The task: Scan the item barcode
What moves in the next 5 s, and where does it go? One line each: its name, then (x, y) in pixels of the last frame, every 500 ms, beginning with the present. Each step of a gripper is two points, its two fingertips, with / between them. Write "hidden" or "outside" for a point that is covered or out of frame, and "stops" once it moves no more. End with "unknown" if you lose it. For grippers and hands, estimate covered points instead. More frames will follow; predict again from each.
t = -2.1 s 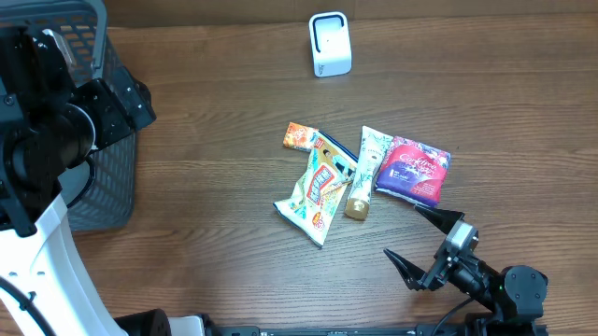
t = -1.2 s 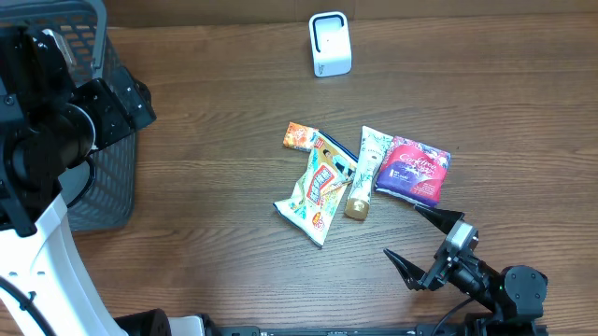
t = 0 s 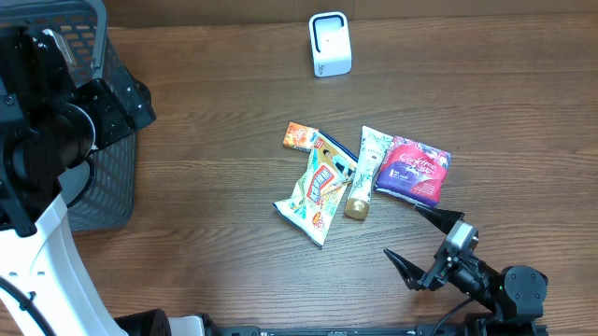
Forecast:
robot's left gripper: (84, 128)/(142, 95) (84, 128)/(142, 95) (84, 128)/(142, 95) (84, 128)/(142, 95) (84, 128)/(142, 95) (84, 128)/(142, 95) (84, 128)/(142, 95) (188, 118)/(236, 90) (275, 165)/(322, 160) (295, 173)/(328, 175) (310, 194)/(310, 194)

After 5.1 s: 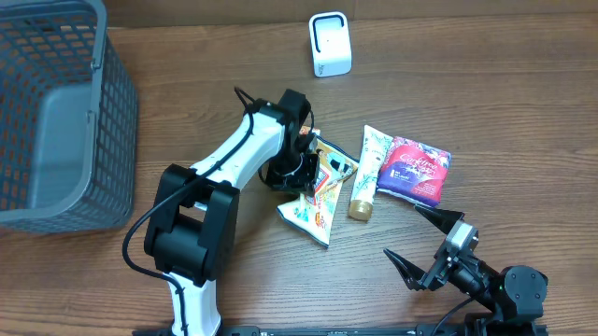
pale yellow pouch with blue edges: (319, 190) (312, 169) (306, 148) (305, 142) stops
robot's left gripper: (309, 194)/(309, 194) (282, 140)/(282, 140) (231, 143)/(269, 129) (230, 146)/(274, 129) (230, 146)/(274, 129) (231, 145)/(275, 129) (234, 136)/(277, 118) stops
robot's right gripper: (386, 249)/(415, 207) (385, 252)/(412, 209) (384, 305)/(392, 245) (385, 301)/(396, 241) (410, 217)/(454, 172) (405, 128)/(438, 120) (401, 128)/(431, 128) (401, 128)/(431, 128) (401, 127)/(431, 129) (404, 108)/(430, 122) (426, 145)/(468, 168)

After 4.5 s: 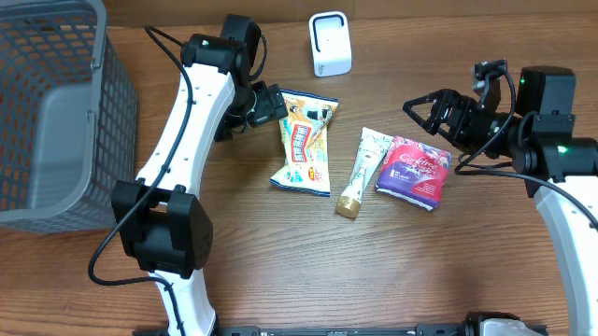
purple and pink Carefree pack: (413, 171) (413, 171) (411, 153) (408, 136) (405, 91) (372, 22) (339, 36) (405, 31) (551, 51) hidden hidden
robot's left gripper: (234, 136)/(277, 118) (234, 136)/(277, 118) (234, 136)/(277, 118) (234, 136)/(277, 118) (235, 133)/(278, 116) (235, 137)/(278, 119) (235, 136)/(278, 119) (235, 136)/(278, 119) (235, 136)/(278, 119) (236, 134)/(279, 116) (197, 132)/(231, 103)
robot's right gripper: (405, 107)/(431, 122) (423, 150)/(466, 172) (415, 165)/(455, 186) (423, 174)/(425, 176) (418, 91)/(419, 91) (368, 34)/(369, 35) (342, 48)/(342, 48) (393, 39)/(393, 39) outside outside (441, 88)/(464, 106)

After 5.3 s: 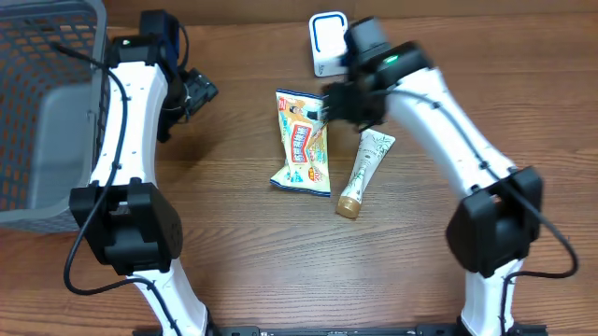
pale yellow pouch with blue edges: (305, 142) (306, 144) (308, 146) (285, 169) (277, 185) (299, 175) (313, 175) (338, 172) (342, 171) stops
white tube with gold cap: (364, 172) (364, 172) (364, 172) (364, 172) (363, 172) (362, 174) (366, 174) (377, 171) (385, 168) (387, 171) (389, 173)
small orange packet: hidden hidden hidden hidden (298, 130) (298, 128) (302, 121) (307, 111) stops
robot's left gripper: (171, 135)/(204, 103) (157, 140)/(188, 107) (156, 141)/(188, 108) (156, 141)/(188, 108) (156, 141)/(188, 108) (156, 141)/(188, 109) (161, 146)/(193, 113) (164, 147)/(197, 115) (176, 145)/(212, 115) stops
robot's right gripper: (321, 117)/(354, 118) (275, 144)/(314, 139) (303, 151)/(304, 151) (282, 153)/(282, 153) (288, 201)/(296, 205) (334, 140)/(357, 144) (312, 185)/(313, 185) (343, 151)/(365, 154) (334, 120)/(371, 113) (335, 135)/(368, 130) (351, 138)/(351, 138)

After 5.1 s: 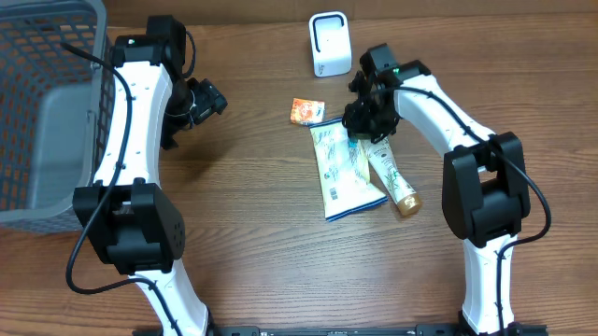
pale yellow pouch with blue edges: (345, 169) (363, 155) (355, 186) (360, 198) (364, 186) (352, 180) (340, 174) stops
robot's left gripper: (180, 144)/(216, 115) (180, 144)/(216, 115) (180, 144)/(216, 115) (180, 144)/(216, 115) (180, 142)/(216, 113) (230, 143)/(270, 123) (298, 139)/(298, 139) (298, 143)/(329, 131) (317, 140)/(339, 130) (266, 152)/(291, 133) (235, 163)/(265, 141)
robot's right gripper: (352, 134)/(353, 134) (388, 94)/(388, 94) (347, 166)/(347, 166) (383, 154)/(383, 154) (370, 163)/(370, 163) (361, 148)/(361, 148) (342, 146)/(342, 146) (344, 145)/(344, 145) (332, 121)/(332, 121) (341, 147)/(386, 149) (340, 201)/(384, 200)

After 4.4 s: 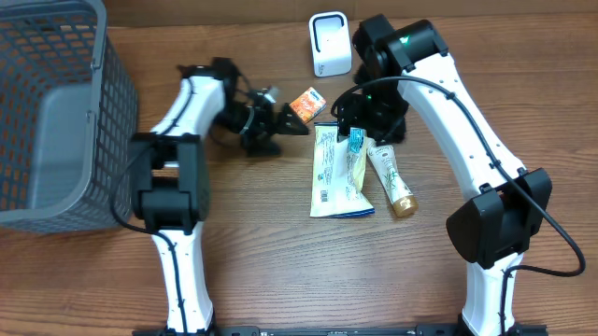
pale yellow pouch with blue edges: (340, 171) (340, 171) (340, 171) (352, 156) (404, 133) (440, 130) (433, 169) (420, 194) (418, 198) (418, 198) (421, 203)
robot's left gripper: (282, 150)/(306, 132) (236, 163)/(265, 141) stops
robot's right gripper: (339, 141)/(374, 145) (339, 196)/(384, 195) (331, 194)/(368, 196) (350, 183)/(350, 183) (398, 138)/(398, 138) (471, 159)/(471, 159) (433, 185)/(439, 185) (371, 188)/(396, 188) (375, 167)/(413, 167) (397, 170)/(426, 177) (425, 190)/(455, 198)

